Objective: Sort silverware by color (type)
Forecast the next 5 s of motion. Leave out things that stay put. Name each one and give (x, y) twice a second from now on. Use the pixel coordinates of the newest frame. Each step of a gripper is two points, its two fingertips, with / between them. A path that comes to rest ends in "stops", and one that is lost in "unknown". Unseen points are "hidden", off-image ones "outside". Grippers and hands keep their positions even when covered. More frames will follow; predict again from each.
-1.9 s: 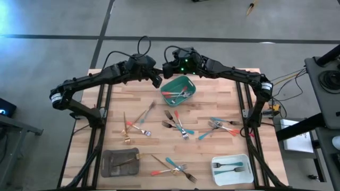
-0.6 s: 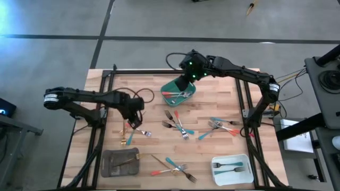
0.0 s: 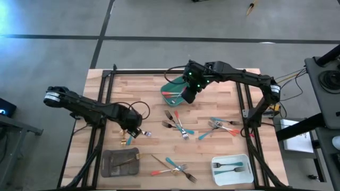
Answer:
teal-handled fork: (133, 133) (133, 133) (133, 133) (133, 133) (140, 124) (147, 115) hidden hidden hidden hidden hidden
robot's left gripper: (131, 128)/(133, 130) (134, 127)/(136, 129) (132, 129)/(135, 131) (134, 132)/(134, 132) (139, 131)/(139, 131) (149, 111)/(149, 111) (153, 90)/(153, 90) (157, 82)/(157, 82) (159, 81)/(159, 81) (163, 79)/(163, 79) (163, 79)/(163, 79)
robot's right gripper: (186, 94)/(187, 92) (186, 95)/(187, 92) (186, 95)/(187, 92) (186, 95)/(187, 93) (186, 95)/(188, 93) (177, 89)/(178, 87) (167, 80)/(168, 79) (163, 75)/(165, 74) (164, 73)/(166, 70) (163, 69)/(166, 67) (165, 68)/(165, 68)

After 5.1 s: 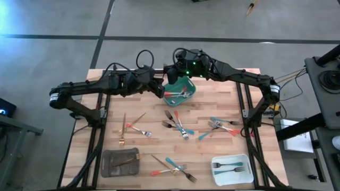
teal-handled fork: hidden hidden (194, 107) (208, 132) (226, 163) (229, 170) stops
robot's left gripper: (163, 79)/(163, 79) (161, 77)/(161, 77) (157, 81)/(157, 81) (149, 86)/(149, 86) (148, 87)/(148, 87) (147, 89)/(147, 89) (143, 90)/(143, 90) (144, 97)/(144, 97) (140, 102)/(140, 102) stops
robot's right gripper: (165, 68)/(165, 68) (171, 67)/(171, 67) (185, 82)/(185, 82) (214, 122)/(214, 122) (229, 158)/(229, 158) (227, 167)/(227, 166) (228, 171)/(226, 167) (227, 140)/(228, 137) (228, 129)/(229, 126) (222, 131)/(222, 128) (222, 130)/(222, 127)

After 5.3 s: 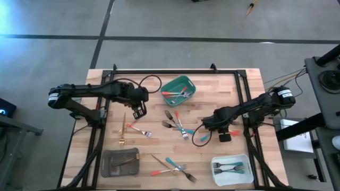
red-handled fork: (223, 128) (223, 128) (219, 128) (219, 128) (219, 128) (218, 128) (217, 128) (216, 128) (216, 128) (216, 128) (207, 120)
robot's right gripper: (221, 130)/(221, 128) (218, 131)/(217, 129) (215, 129)/(215, 127) (215, 129)/(214, 127) (213, 129)/(213, 127) (212, 128)/(212, 126) (213, 127)/(213, 125) (209, 125)/(209, 124) (210, 127)/(210, 126) (212, 128)/(212, 127) (203, 126)/(203, 125)

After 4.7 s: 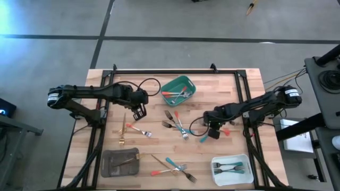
red-handled fork: (216, 127) (202, 116) (185, 90) (182, 92) stops
teal-handled fork: (211, 133) (211, 133) (211, 133) (211, 133) (211, 133) (211, 133) (211, 133) (211, 133) (211, 132) (211, 131) (215, 142)
robot's left gripper: (139, 105)/(139, 105) (138, 101)/(138, 101) (137, 94)/(137, 94) (134, 88)/(134, 88) (135, 86)/(135, 86) (136, 86)/(136, 86) (139, 87)/(139, 87) stops
robot's right gripper: (210, 127)/(211, 127) (195, 115)/(195, 115) (181, 87)/(181, 87) (181, 88)/(181, 87) (198, 97)/(199, 96) (212, 116)/(213, 115) (218, 128)/(217, 127) (212, 131)/(211, 130) (213, 131)/(212, 129) (213, 130)/(213, 130) (218, 146)/(218, 146)

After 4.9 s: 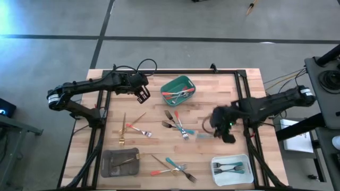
teal-handled fork: (212, 136) (228, 168) (227, 172) stops
red-handled fork: hidden (220, 126) (220, 126) (220, 126) (220, 126) (220, 126) (220, 126) (218, 125) (210, 121) (197, 111) (180, 94)
robot's right gripper: (214, 137)/(214, 137) (232, 166)/(232, 166) (235, 172)/(235, 169) (225, 138)/(225, 136) (221, 124)/(223, 120) (216, 122)/(219, 119) (216, 123)/(219, 120) (217, 124)/(218, 122) (214, 125)/(214, 125) (187, 110)/(187, 109) (177, 89)/(177, 88)

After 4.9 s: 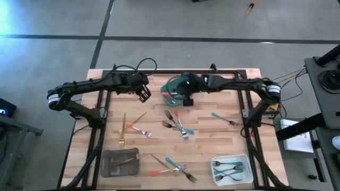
teal-handled fork: (224, 119) (224, 119) (224, 119) (224, 119) (224, 119) (224, 119) (224, 120) (223, 120) (217, 126) (225, 146) (235, 163)
robot's left gripper: (142, 86)/(142, 86) (140, 88)/(140, 88) (140, 88)/(140, 88) (140, 87)/(140, 87) (140, 87)/(140, 87) (141, 87)/(141, 87) (142, 86)/(142, 86) (142, 86)/(142, 86) (140, 89)/(140, 89) (137, 92)/(137, 92) (137, 92)/(137, 92)
robot's right gripper: (178, 90)/(178, 90) (178, 90)/(177, 89) (198, 97)/(199, 95) (213, 113)/(215, 110) (226, 122)/(228, 118) (222, 123)/(224, 119) (222, 122)/(223, 119) (221, 120)/(222, 119) (213, 123)/(213, 123) (222, 153)/(222, 153) (233, 164)/(233, 164)

